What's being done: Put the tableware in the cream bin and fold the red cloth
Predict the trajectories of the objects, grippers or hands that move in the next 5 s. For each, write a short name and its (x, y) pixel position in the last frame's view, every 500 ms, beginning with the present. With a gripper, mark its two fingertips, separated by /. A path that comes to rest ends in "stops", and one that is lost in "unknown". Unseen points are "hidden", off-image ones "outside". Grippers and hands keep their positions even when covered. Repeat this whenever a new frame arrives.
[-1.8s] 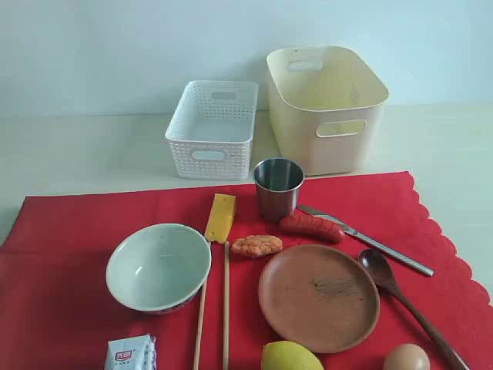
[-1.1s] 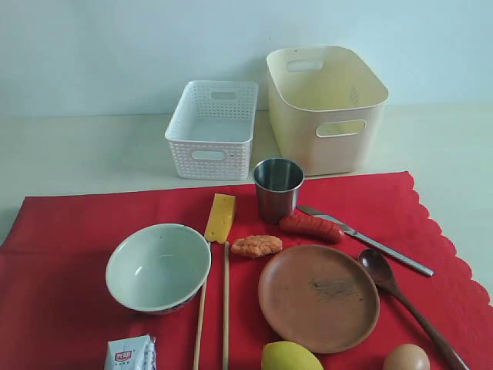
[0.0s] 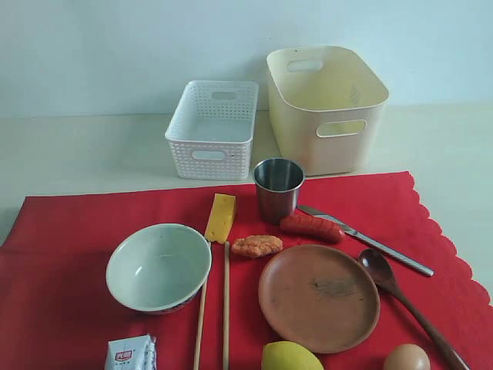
brown egg: (407, 364) (407, 364) (407, 364) (407, 364) (407, 364) (407, 364) (407, 364) (407, 364) (407, 364) (406, 367) (397, 365)
robot's right gripper: outside outside outside outside outside (429, 146)/(429, 146) (362, 276)/(378, 254) outside/(422, 323) outside/(422, 343) outside/(412, 356) outside/(396, 350)

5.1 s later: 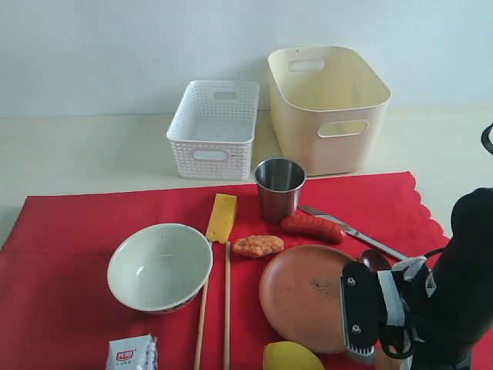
brown egg: (394, 364) hidden hidden (252, 212) (206, 106) hidden hidden hidden (216, 131) hidden (238, 120)
robot's right gripper: outside/(395, 350) outside/(393, 357) (319, 357)/(333, 321) (220, 191)/(247, 174) (184, 98)/(212, 88) (192, 111)/(216, 98) (202, 124)/(225, 110) (199, 131)/(231, 111) (183, 107)/(216, 87) (214, 130)/(249, 110) (264, 150)/(304, 128)

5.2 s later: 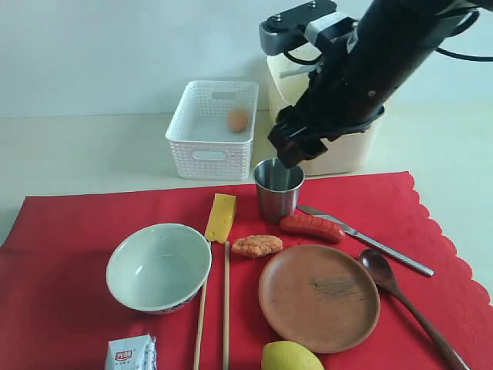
yellow cheese wedge: (221, 218) (221, 218) (221, 218) (220, 218) (217, 218) (215, 216) (214, 215) (214, 204) (214, 187) (216, 141) (229, 110)
steel cup: (279, 190) (279, 190) (279, 190) (279, 190) (282, 189) (283, 189) (289, 187) (301, 187) (316, 187) stops
robot's right gripper: (282, 160)/(323, 136) (305, 190)/(344, 161) (235, 214)/(275, 194) (205, 210)/(246, 194) (194, 221)/(239, 215) (218, 217)/(222, 216) (181, 208)/(241, 203) (201, 208)/(228, 206) (197, 180)/(223, 178) (192, 131)/(218, 123) (204, 91)/(228, 81)

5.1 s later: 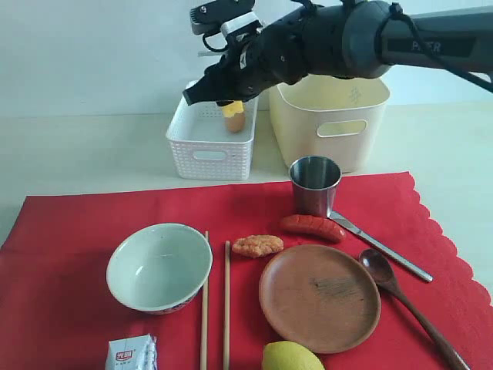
yellow cheese wedge: (232, 104) (230, 116) hidden (222, 147) stops
robot's right gripper: (209, 92)/(232, 83) (209, 119)/(230, 110) (203, 135)/(239, 117) (217, 109)/(262, 88) (223, 132)/(266, 110) (237, 176)/(278, 150) (285, 243)/(316, 201) (266, 265)/(285, 219) (251, 260)/(268, 219) (253, 258)/(264, 229) (252, 245)/(260, 226)

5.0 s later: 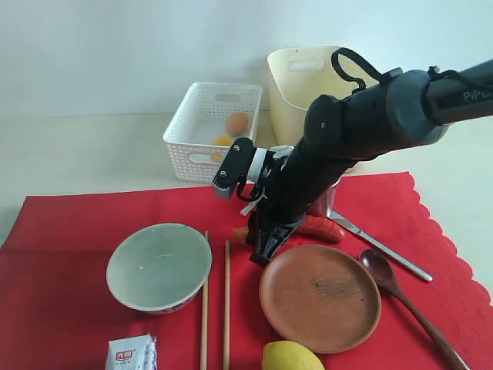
fried chicken piece: (257, 237) (229, 155) (208, 98) (213, 134) (216, 159) stops
robot's right gripper: (252, 245)/(260, 226) (239, 195)/(250, 176) (192, 90)/(208, 77) (207, 136)/(217, 120) (225, 143)/(240, 114) (273, 114)/(294, 89) (301, 177)/(325, 153) (330, 269)/(359, 243) (280, 257)/(311, 238) (287, 281)/(316, 258) (274, 329)/(310, 280)

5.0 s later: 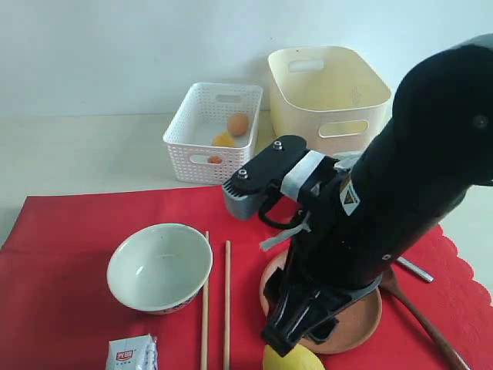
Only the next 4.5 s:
yellow lemon: (293, 364) (293, 364) (293, 364) hidden hidden (305, 361) (305, 303) (282, 175) (249, 120) (228, 124)
robot's right gripper: (274, 329)/(310, 280) outside/(304, 316) outside/(352, 321) outside/(343, 329) outside/(312, 341) outside/(297, 348) (270, 313)/(302, 274) (238, 145)/(276, 117) (214, 98)/(248, 82) (189, 117)/(220, 104)

